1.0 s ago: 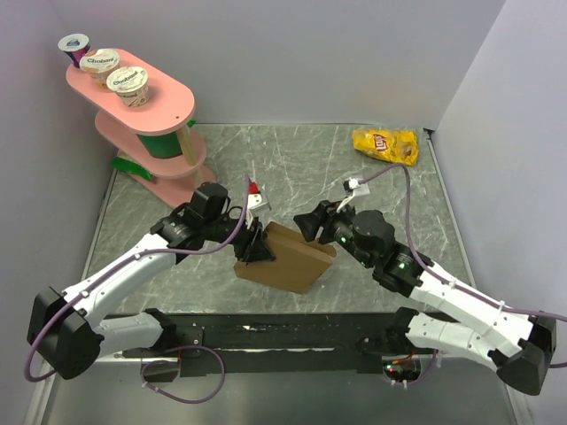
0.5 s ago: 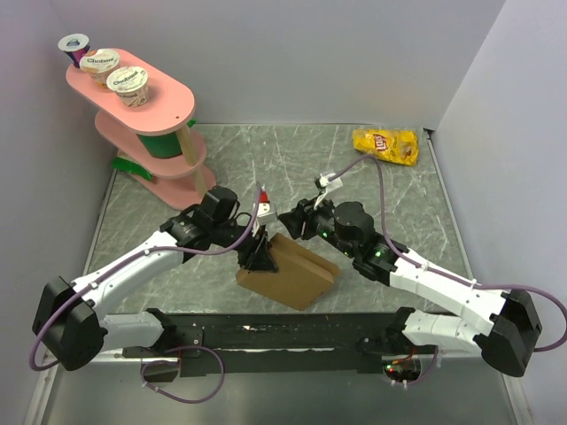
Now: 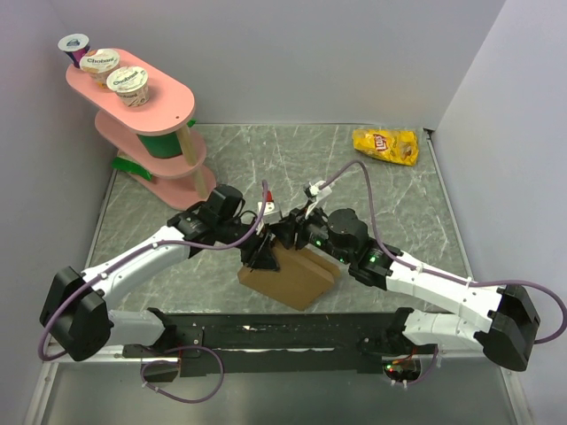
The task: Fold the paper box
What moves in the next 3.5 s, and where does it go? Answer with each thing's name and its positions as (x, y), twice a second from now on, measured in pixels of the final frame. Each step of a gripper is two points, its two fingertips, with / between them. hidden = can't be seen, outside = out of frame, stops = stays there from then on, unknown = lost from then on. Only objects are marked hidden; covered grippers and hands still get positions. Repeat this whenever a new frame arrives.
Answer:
brown paper box: (289, 274) (288, 275) (288, 276) (280, 261) (270, 242) (260, 223) (273, 209) (285, 226)
robot's left gripper: (278, 262)/(279, 268) (278, 261)/(279, 268) (277, 264)/(278, 270) (272, 263)/(274, 269) (265, 256)/(268, 261) (255, 225)/(261, 231) (261, 196)/(269, 204) (276, 204)/(294, 228)
robot's right gripper: (269, 226)/(278, 220) (281, 222)/(287, 219) (276, 228)/(281, 226) (271, 235)/(275, 233) (260, 244)/(264, 242) (283, 223)/(303, 218) (312, 217)/(339, 213) (335, 210)/(362, 212)

